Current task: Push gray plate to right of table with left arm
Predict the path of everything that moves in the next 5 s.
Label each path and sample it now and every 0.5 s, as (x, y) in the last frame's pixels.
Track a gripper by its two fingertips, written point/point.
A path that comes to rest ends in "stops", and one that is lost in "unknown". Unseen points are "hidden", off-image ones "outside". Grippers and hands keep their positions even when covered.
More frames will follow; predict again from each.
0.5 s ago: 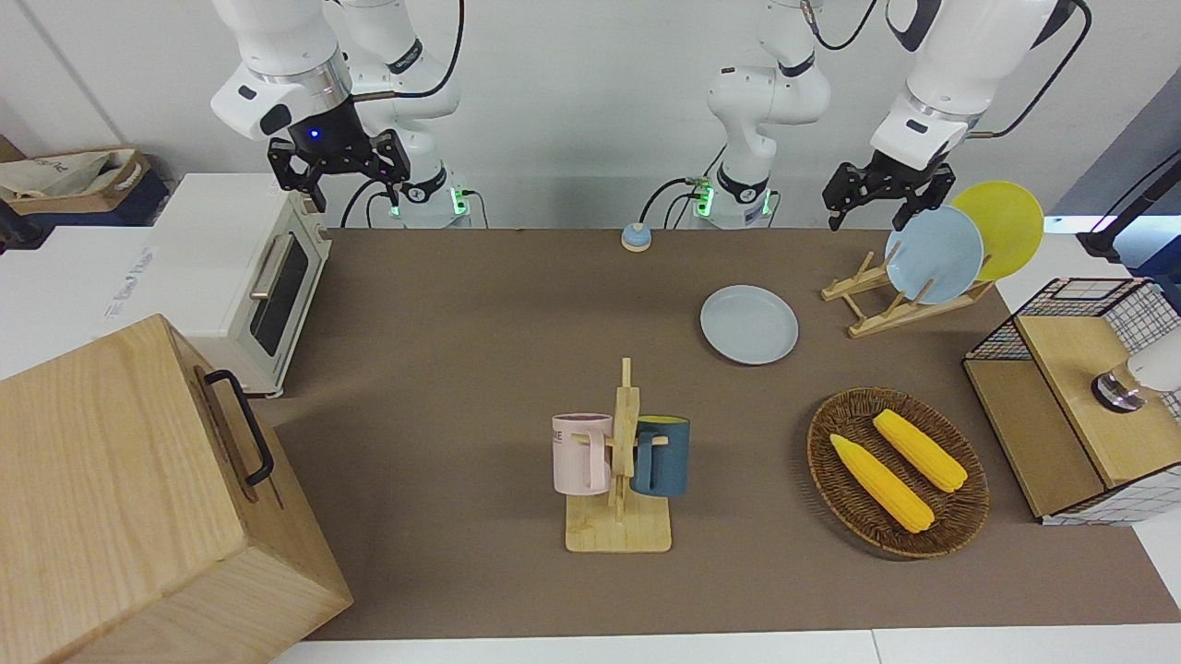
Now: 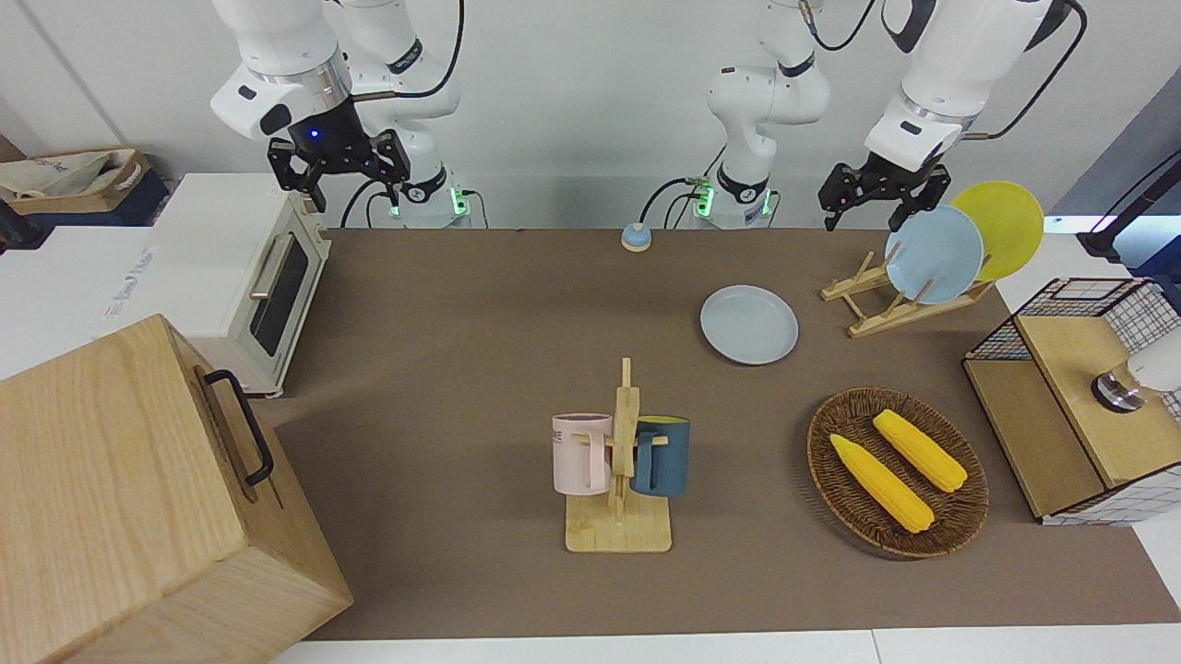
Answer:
robot's left gripper: (831, 227)/(890, 227) (825, 229)/(883, 230) (820, 235)/(874, 235) (802, 251)/(853, 252) (785, 275)/(832, 275) (781, 288)/(826, 287) (777, 293)/(821, 292) (773, 310)/(816, 308) (769, 316)/(811, 314) (775, 320)/(799, 319) (785, 322)/(789, 322)

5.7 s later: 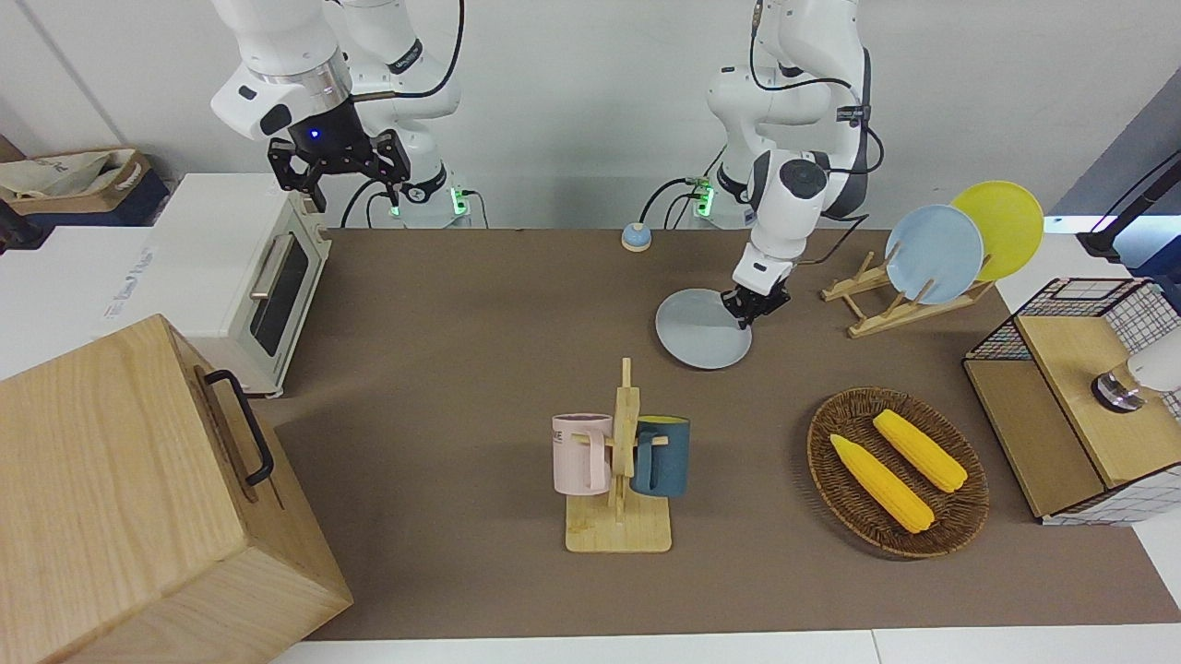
gray plate: (703, 328) (646, 331) (585, 333) (527, 333) (482, 327) (471, 325) stops
robot's left gripper: (742, 326)/(744, 326) (687, 326)/(689, 326) (624, 328)/(626, 327) (568, 325)/(570, 325) (527, 319)/(529, 319) (513, 315)/(516, 314) (498, 316)/(532, 311) (514, 317)/(558, 310) (562, 295)/(609, 290) (660, 264)/(711, 260) (752, 247)/(806, 247)

